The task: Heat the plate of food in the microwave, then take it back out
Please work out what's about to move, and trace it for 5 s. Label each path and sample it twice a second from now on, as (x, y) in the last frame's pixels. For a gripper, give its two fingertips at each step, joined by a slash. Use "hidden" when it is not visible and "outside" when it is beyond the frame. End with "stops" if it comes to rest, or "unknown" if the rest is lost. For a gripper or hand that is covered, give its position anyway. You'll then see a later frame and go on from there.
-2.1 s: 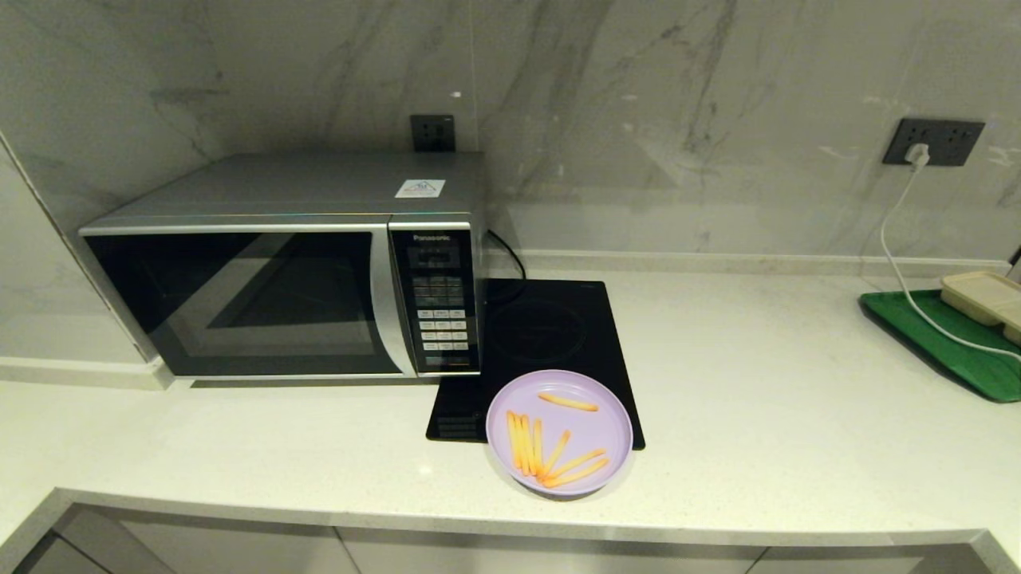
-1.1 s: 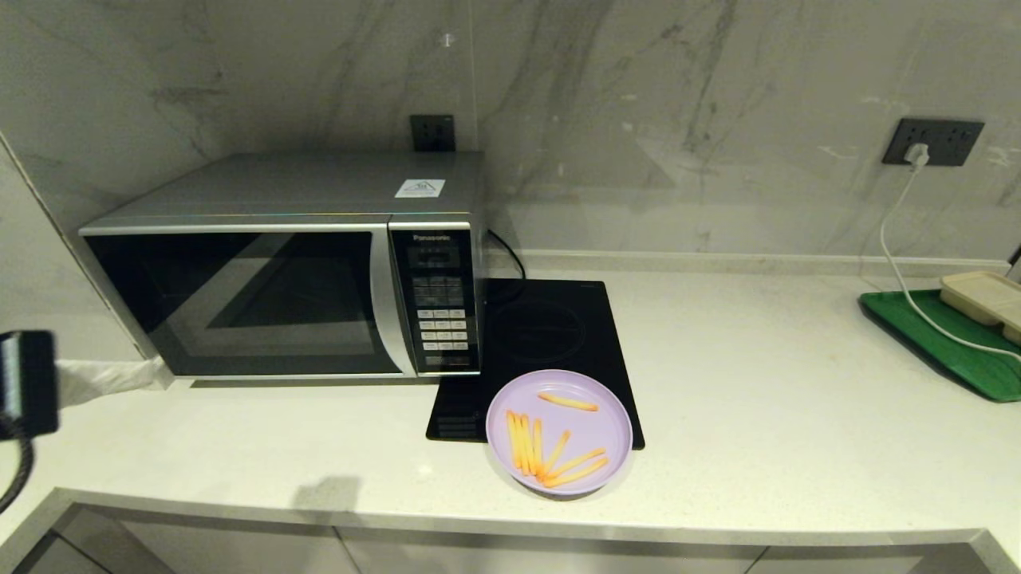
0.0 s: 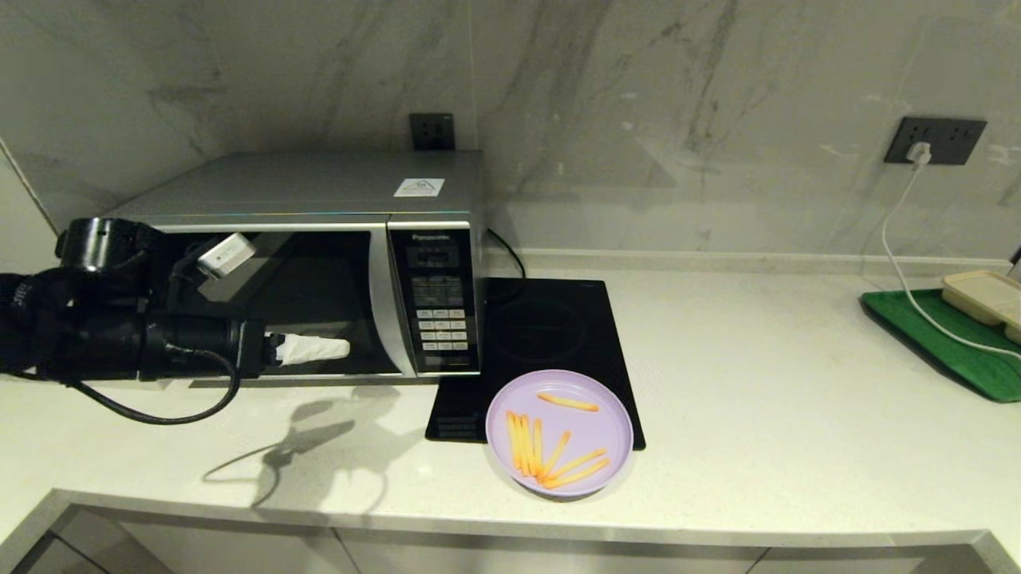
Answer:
robot's left gripper: (323, 345)/(349, 348) (358, 321)/(379, 337) (380, 328)/(401, 345) (390, 324)/(411, 345) (398, 326)/(413, 347) (399, 332)/(409, 351) (383, 344)/(389, 357) (327, 363)/(365, 383) (268, 358)/(295, 370) (261, 219)/(263, 219) (319, 205)/(321, 205)

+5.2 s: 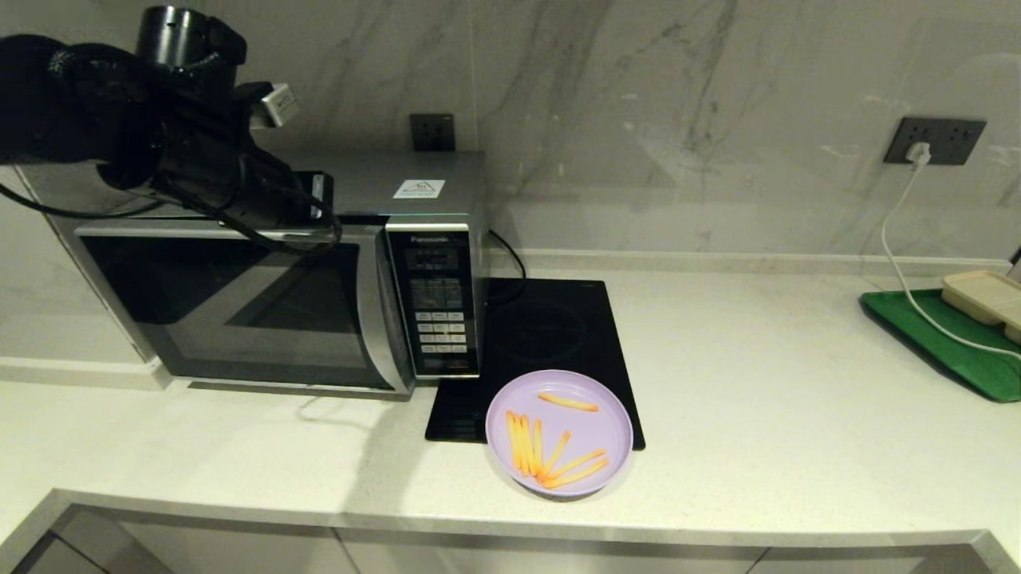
microwave door with silver handle: (258, 309) (259, 309) (240, 330) (145, 391) (58, 391) (64, 394) (59, 392) (50, 387) stops
robot's left gripper: (335, 218)/(337, 218) (350, 219)/(352, 219) (335, 237)/(336, 237) (204, 267)/(206, 267) (176, 250)/(179, 250) (104, 308)/(107, 308) (59, 316)/(62, 316) (53, 318)/(56, 318) (125, 308)/(127, 308) (324, 348)/(326, 348) (419, 399)/(445, 395)

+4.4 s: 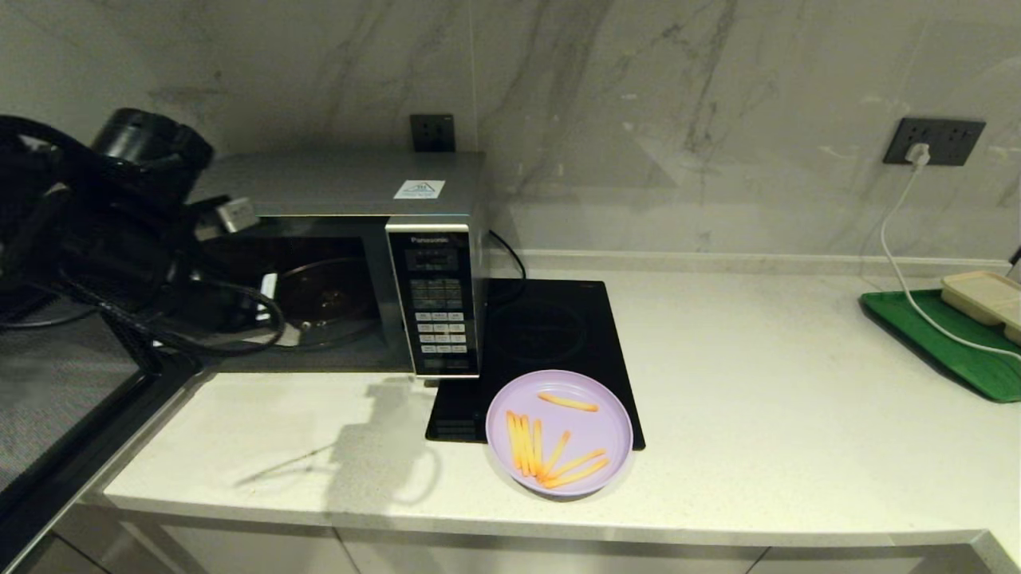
purple plate of fries: (558, 432) (558, 432) (558, 432) (558, 432) (558, 432) (556, 432) (549, 429) (541, 426) (543, 436) (542, 445) (507, 440)
robot's left gripper: (291, 338)/(294, 337) (408, 393)/(423, 391) (447, 402)/(500, 390) (443, 428)/(509, 418) (434, 434)/(505, 425) (441, 438)/(512, 430) (454, 439)/(497, 435) (471, 433)/(479, 432) (472, 431)/(477, 430) (469, 439)/(472, 438) (437, 441)/(440, 439)

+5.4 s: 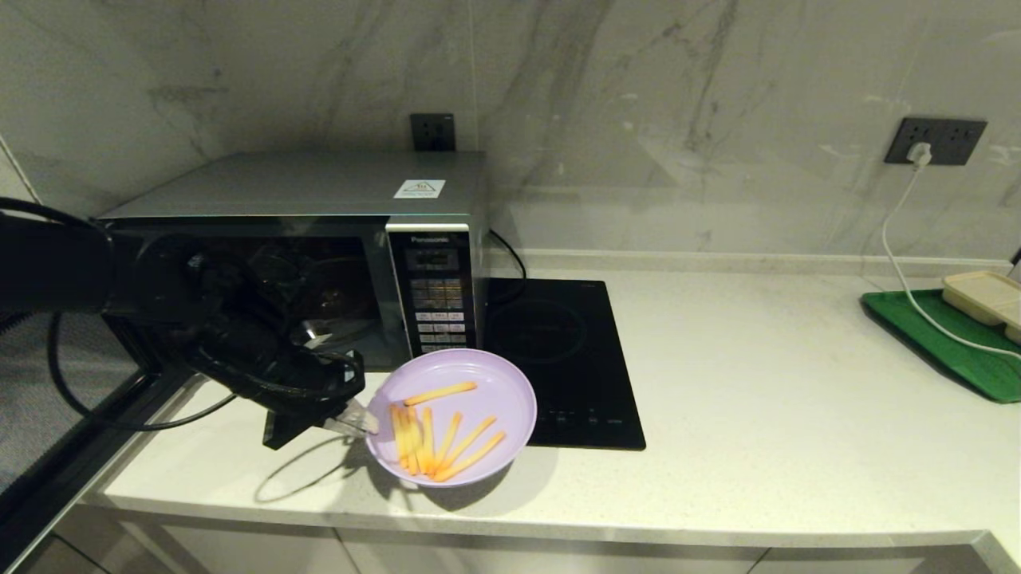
purple plate of fries: (451, 418) (353, 402) (289, 374) (290, 335) (308, 311) (309, 308) (305, 301) (310, 300) (319, 303) stops
robot's left gripper: (372, 432)/(375, 430) (267, 427)/(269, 425) (211, 409)/(214, 406) (233, 366)/(235, 364) (265, 339)/(267, 337) (265, 338)/(267, 335) (265, 329)/(266, 327) (281, 330)/(282, 327) (277, 345)/(292, 311) (256, 352)/(283, 296) (215, 374)/(232, 345)

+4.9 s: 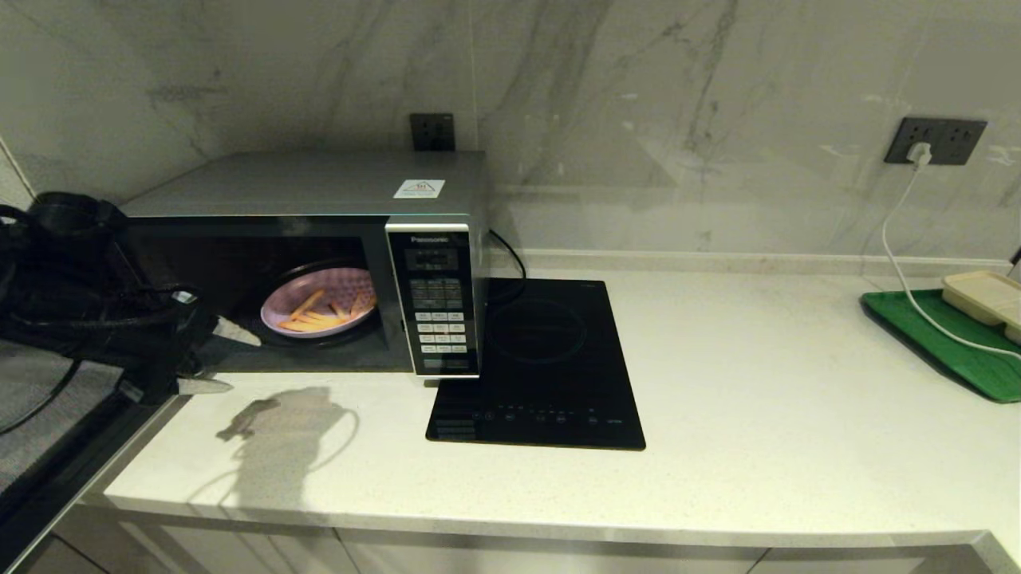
microwave door with silver handle: (48, 386) (48, 386) (48, 386) (48, 386) (59, 391) (77, 398) (122, 384) (194, 350) (256, 320) (258, 313) (260, 308)
robot's left gripper: (234, 382)/(259, 340) (57, 314)/(58, 312) outside outside outside outside (88, 338)/(90, 337) (230, 338)/(232, 337) (322, 286)/(323, 285) (354, 281)/(356, 280) (364, 260)/(366, 259)

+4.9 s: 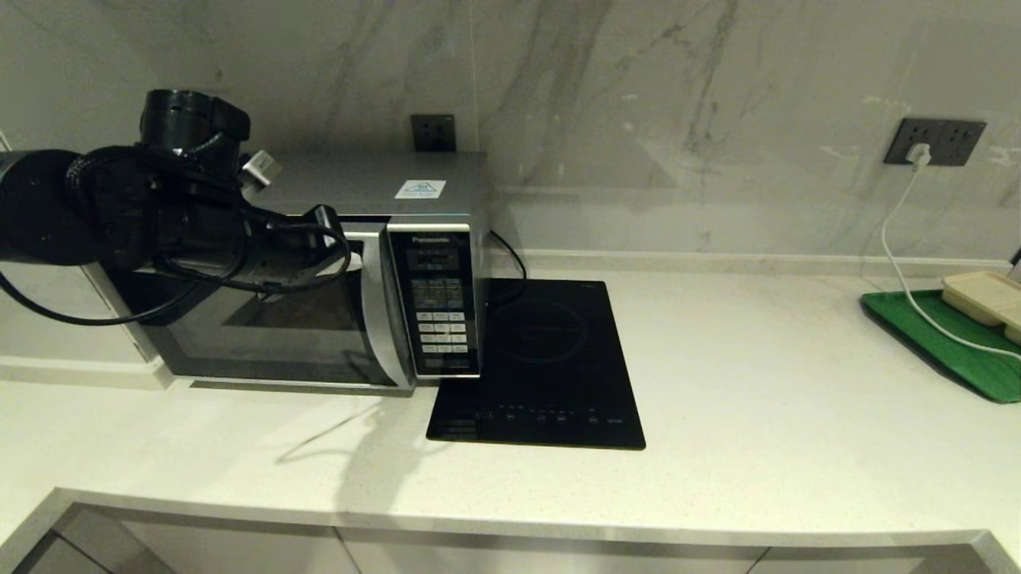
robot's left gripper: (363, 263)/(365, 262) (367, 259)/(368, 258) (368, 246)/(369, 245) (368, 262)/(370, 262) (339, 312)/(341, 311) (336, 367)/(339, 367) (412, 370)/(414, 370) (448, 390)/(450, 390) (464, 382)/(465, 382) (463, 378)/(465, 378) (461, 370)/(462, 370)

